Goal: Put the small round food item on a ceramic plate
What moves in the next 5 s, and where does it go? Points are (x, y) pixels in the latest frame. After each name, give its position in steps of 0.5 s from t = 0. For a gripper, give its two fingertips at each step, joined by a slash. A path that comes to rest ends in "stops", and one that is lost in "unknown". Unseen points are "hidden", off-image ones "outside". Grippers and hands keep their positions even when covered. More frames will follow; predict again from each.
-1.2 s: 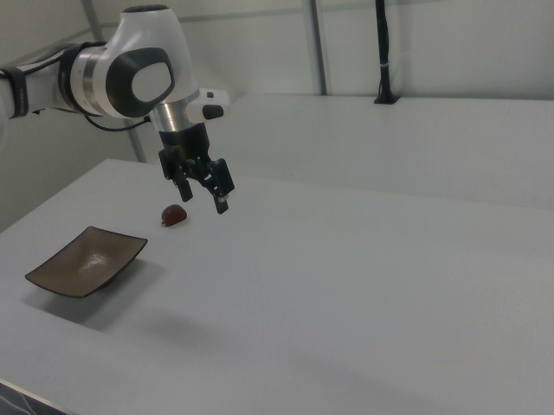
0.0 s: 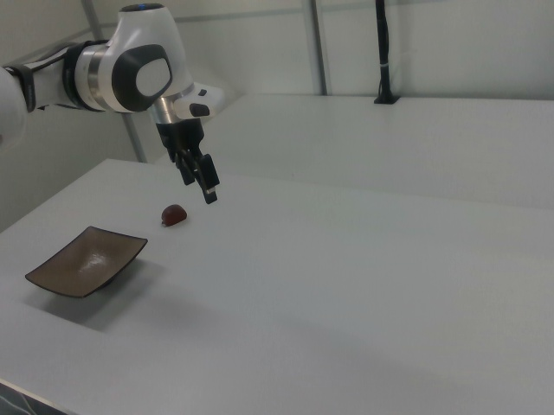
small reddish-brown food item: (174, 215) (174, 215) (174, 215) (174, 215) (174, 215) (174, 215) (172, 209) (163, 208) (130, 228) (98, 247) (93, 263)
gripper: (212, 201)/(192, 184) (201, 197)/(188, 176) (205, 198)/(193, 178) (204, 205)/(191, 184) (189, 216)/(175, 195) (183, 222)/(169, 204) (180, 219)/(176, 214) (171, 202)/(169, 199) (136, 204)/(133, 202) (108, 241)/(104, 239) (102, 263)/(83, 255)

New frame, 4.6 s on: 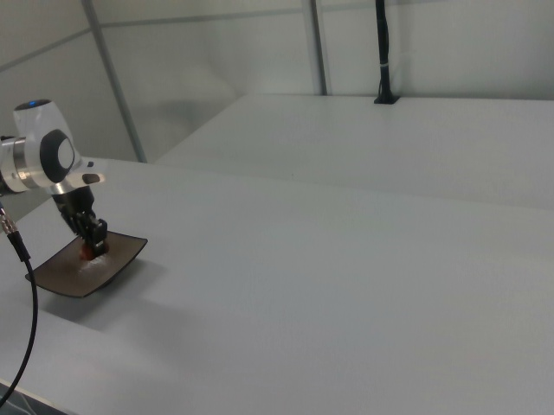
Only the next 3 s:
small reddish-brown food item: (94, 250) (92, 266) (92, 274) stops
gripper: (102, 251)/(97, 248) (103, 263)/(82, 254) (108, 253)/(84, 245) (139, 239)/(109, 238) (206, 223)/(175, 215) (226, 202)/(192, 191) (230, 203)/(195, 192)

